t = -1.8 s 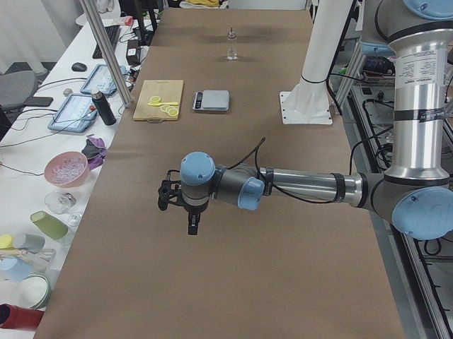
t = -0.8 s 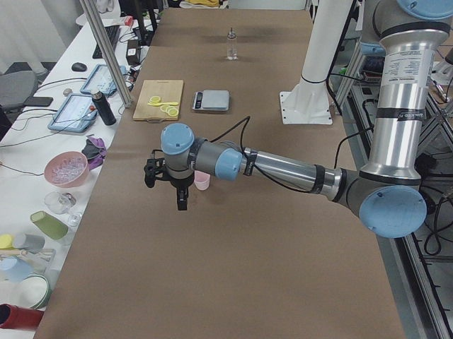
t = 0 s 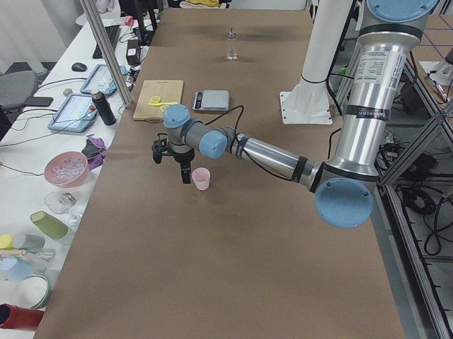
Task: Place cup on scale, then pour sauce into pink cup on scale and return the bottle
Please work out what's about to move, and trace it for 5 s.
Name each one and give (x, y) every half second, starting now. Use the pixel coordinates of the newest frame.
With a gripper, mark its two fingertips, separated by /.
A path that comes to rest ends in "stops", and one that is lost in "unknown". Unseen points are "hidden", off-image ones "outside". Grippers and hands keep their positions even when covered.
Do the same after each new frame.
pink cup: (202, 179) (202, 179) (202, 179) (202, 179) (202, 179) (202, 179) (200, 163) (198, 146) (196, 129) (200, 107) (202, 96)
robot's left gripper: (188, 184)/(188, 166) (191, 186)/(191, 168) (194, 186)/(194, 172) (197, 189)/(197, 176) (200, 191)/(201, 179) (201, 188)/(202, 182) (201, 184)/(202, 183) (198, 163)/(198, 163) (197, 134)/(197, 134) (201, 109)/(201, 108) (203, 91)/(202, 91)
robot's right gripper: (229, 8)/(226, 4) (231, 9)/(227, 6) (236, 14)/(231, 11) (236, 19)/(229, 16) (232, 21)/(224, 18) (226, 23)/(218, 21) (226, 27)/(217, 24) (229, 30)/(219, 29) (232, 34)/(222, 33) (235, 36)/(225, 35) (236, 40)/(226, 39)

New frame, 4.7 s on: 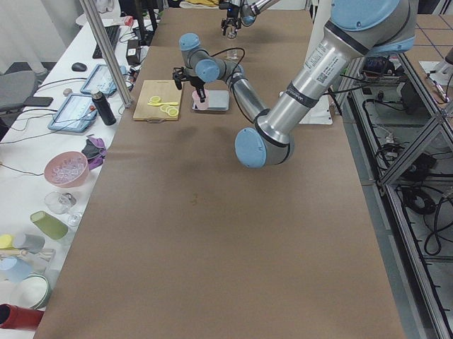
pink cup: (201, 100) (202, 95) (204, 90) (205, 86) (208, 87) (210, 87) (212, 87) (213, 87) (213, 87) hidden hidden
robot's left gripper: (203, 103)/(203, 102) (203, 87)/(203, 87) (207, 86)/(207, 86) (208, 88)/(208, 88) (211, 89)/(211, 88) (215, 88)/(215, 88) (216, 89)/(214, 86) (216, 91)/(212, 84) (214, 91)/(210, 82) (209, 100)/(206, 89) (200, 117)/(198, 103)
robot's right gripper: (235, 36)/(225, 36) (236, 41)/(226, 41) (236, 43)/(226, 43) (237, 43)/(226, 43) (238, 42)/(228, 42) (240, 43)/(229, 44) (241, 47)/(230, 47) (242, 48)/(231, 48) (243, 49)/(232, 49) (241, 51)/(229, 50) (239, 53)/(227, 51)

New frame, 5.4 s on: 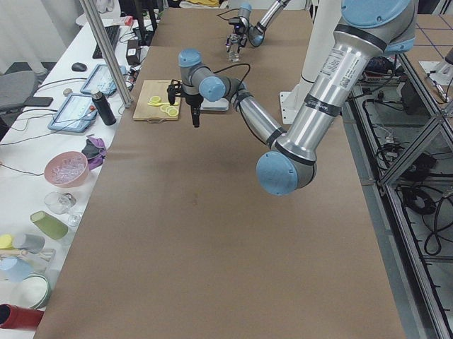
clear glass sauce bottle: (234, 49) (226, 45) (219, 41) (212, 36) (205, 38) (200, 39) (203, 41) (205, 43) (206, 46) (206, 50) (206, 54)
robot's left gripper: (196, 130)/(196, 115) (190, 150)/(194, 133) (189, 172)/(195, 154) (190, 202)/(198, 182) (194, 229)/(203, 207) (198, 238)/(206, 215) stops
robot's right gripper: (238, 53)/(228, 52) (235, 50)/(226, 49) (224, 44)/(216, 43) (214, 41)/(206, 39) (204, 43)/(196, 40) (203, 48)/(195, 44) (208, 54)/(200, 50) (212, 56)/(204, 51) (212, 58)/(204, 52) (213, 60)/(205, 54) (213, 65)/(206, 58)

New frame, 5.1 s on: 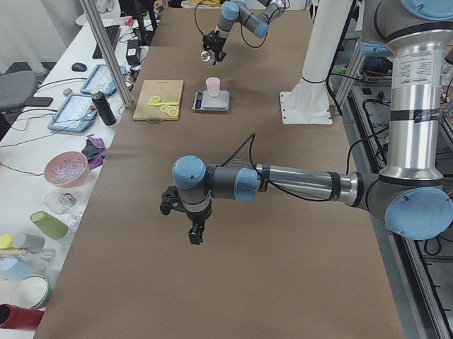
clear glass sauce bottle: (206, 55) (208, 57) (210, 60) (211, 61) (211, 62) (211, 63) (212, 64) (214, 64) (217, 64) stops
robot's right gripper: (214, 66)/(206, 59) (216, 69)/(208, 62) (217, 67)/(210, 60) (219, 65)/(211, 58) (218, 65)/(210, 58) (217, 68)/(209, 60) (219, 67)/(211, 59) (222, 66)/(214, 59) (223, 65)/(215, 58) (225, 63)/(217, 56) (226, 62)/(218, 55)

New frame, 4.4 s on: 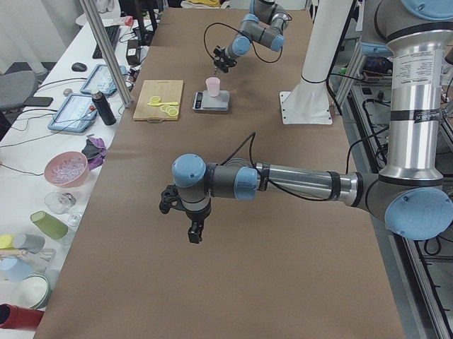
clear glass sauce bottle: (218, 64) (219, 64) (220, 64) (221, 64) (222, 64) (222, 64) (222, 63) (222, 60) (221, 56) (213, 48) (205, 41)
robot's left gripper: (199, 239)/(206, 216) (198, 239)/(206, 216) (198, 239)/(206, 215) (198, 239)/(205, 215) (198, 240)/(205, 216) (197, 240)/(204, 215) (197, 239)/(204, 215) (196, 238)/(204, 214) (194, 236)/(201, 212) (191, 234)/(199, 210) (189, 232)/(197, 209)
robot's right gripper: (225, 64)/(216, 57) (226, 62)/(217, 56) (227, 62)/(219, 55) (228, 62)/(220, 55) (228, 61)/(220, 55) (228, 61)/(220, 55) (228, 61)/(220, 54) (229, 59)/(221, 51) (225, 57)/(217, 49) (215, 56)/(207, 48) (209, 52)/(201, 45)

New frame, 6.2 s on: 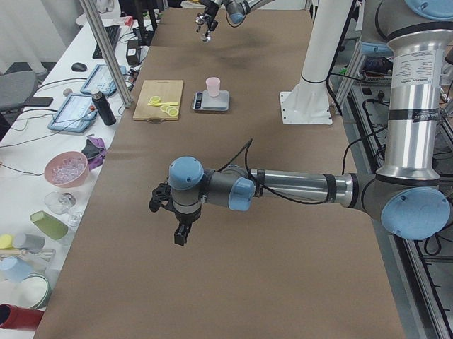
clear glass sauce bottle: (203, 30) (208, 29) (212, 29) (215, 28) (216, 28) (216, 30) (215, 33) (216, 34) stops
robot's left gripper: (184, 241)/(194, 217) (184, 243)/(194, 220) (183, 242)/(193, 219) (178, 241)/(190, 219) (178, 241)/(190, 218) (178, 230)/(191, 208) (185, 226)/(197, 204) (194, 235)/(205, 211) (200, 243)/(210, 218) (202, 253)/(210, 227) (207, 278)/(213, 250)
robot's right gripper: (205, 37)/(198, 33) (211, 35)/(203, 32) (216, 34)/(209, 31) (218, 33)/(211, 31) (219, 35)/(212, 32) (218, 36)/(212, 34) stops

